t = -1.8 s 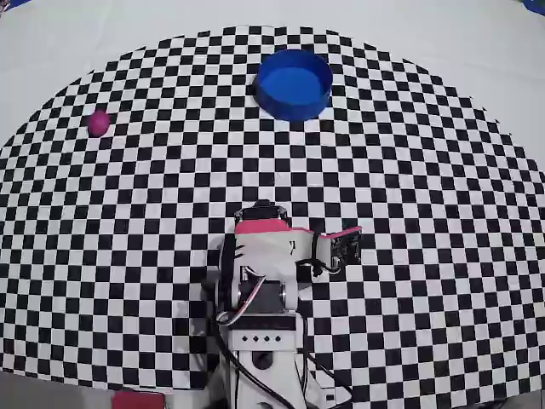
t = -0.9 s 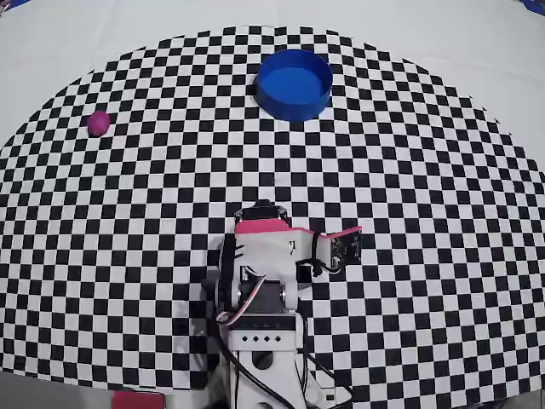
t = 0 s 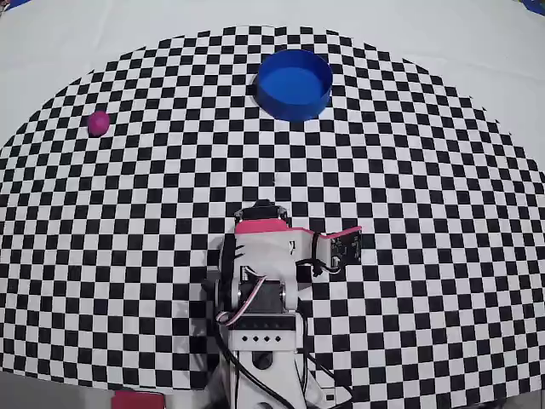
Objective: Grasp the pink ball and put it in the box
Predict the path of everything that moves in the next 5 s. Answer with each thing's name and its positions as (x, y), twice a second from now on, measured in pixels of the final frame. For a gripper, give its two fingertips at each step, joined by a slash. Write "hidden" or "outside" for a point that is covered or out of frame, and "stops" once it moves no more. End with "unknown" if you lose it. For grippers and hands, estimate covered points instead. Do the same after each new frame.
gripper: (273, 184)/(273, 184) (273, 184)/(273, 184) (273, 184)/(273, 184) (273, 184)/(273, 184) (273, 184)/(273, 184) (273, 184)/(273, 184) (272, 165)/(271, 160) (277, 133)/(257, 125) (276, 115)/(241, 116) (267, 113)/(227, 117) (260, 114)/(220, 118)

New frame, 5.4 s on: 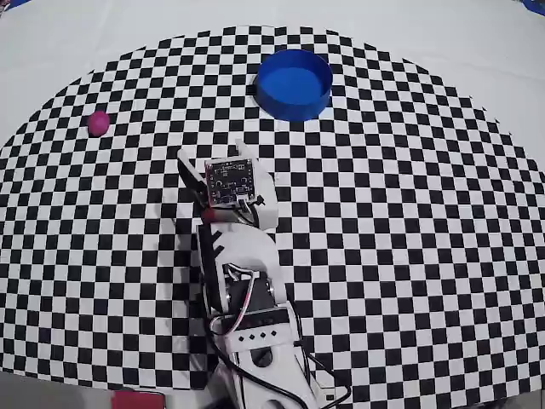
gripper: (235, 116)/(196, 124) (192, 126)/(155, 140) (159, 141)/(125, 160) (146, 145)/(112, 166) (143, 141)/(109, 162) (136, 151)/(104, 172) (125, 142)/(95, 165) (120, 135)/(91, 157) (116, 130)/(88, 151) (120, 120)/(92, 140) (119, 114)/(91, 133)

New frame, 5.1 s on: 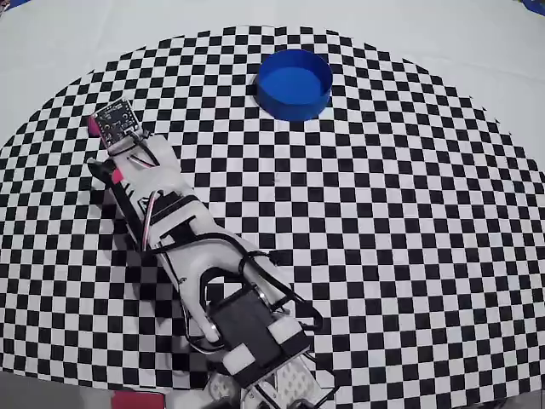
gripper: (118, 113)/(90, 132) (114, 107)/(88, 126) (113, 102)/(87, 121) (113, 99)/(88, 117) (111, 96)/(86, 113) (108, 98)/(84, 115) (106, 95)/(82, 112) (106, 93)/(82, 110) (110, 90)/(86, 106) stops

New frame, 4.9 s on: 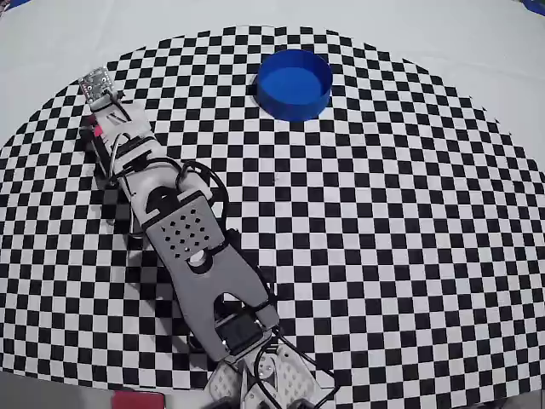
gripper: (108, 88)/(85, 104) (108, 88)/(85, 104) (107, 87)/(84, 102) (107, 88)/(85, 104) (107, 87)/(84, 102) (106, 86)/(84, 101) (108, 90)/(86, 105) (102, 87)/(80, 103) (104, 88)/(82, 103) (104, 88)/(82, 103) (105, 90)/(95, 97)

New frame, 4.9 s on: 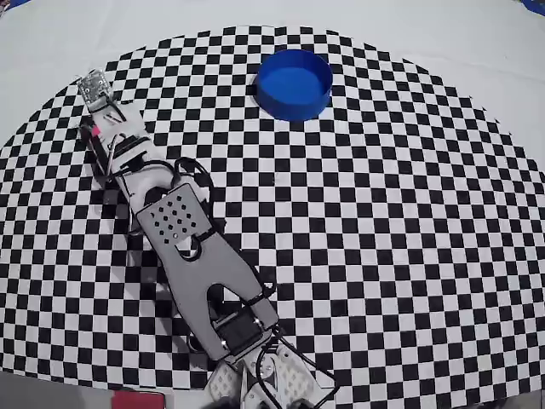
gripper: (105, 90)/(87, 103) (105, 90)/(95, 97) (105, 90)/(95, 97) (104, 76)/(93, 83) (108, 65)/(96, 73) (126, 55)/(112, 62) (146, 50)/(131, 57) (178, 37)/(162, 43) (230, 26)/(213, 29) (272, 24)/(255, 25) (295, 25)/(278, 25)

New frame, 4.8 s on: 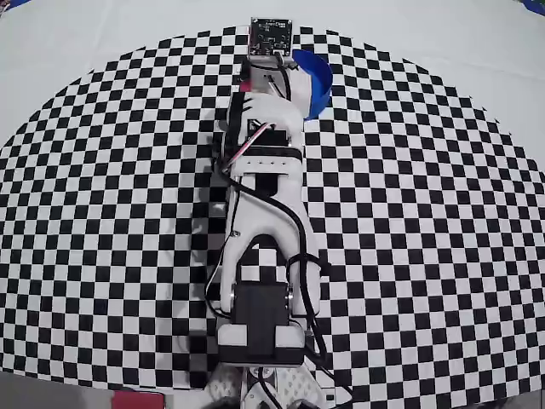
gripper: (287, 24)/(269, 24) (302, 24)/(285, 24) (304, 35)/(288, 35) (307, 31)/(291, 31) (314, 28)/(299, 28) (317, 25)/(302, 24) (318, 22)/(303, 21) (318, 25)/(304, 25) (325, 19)/(310, 18) stops

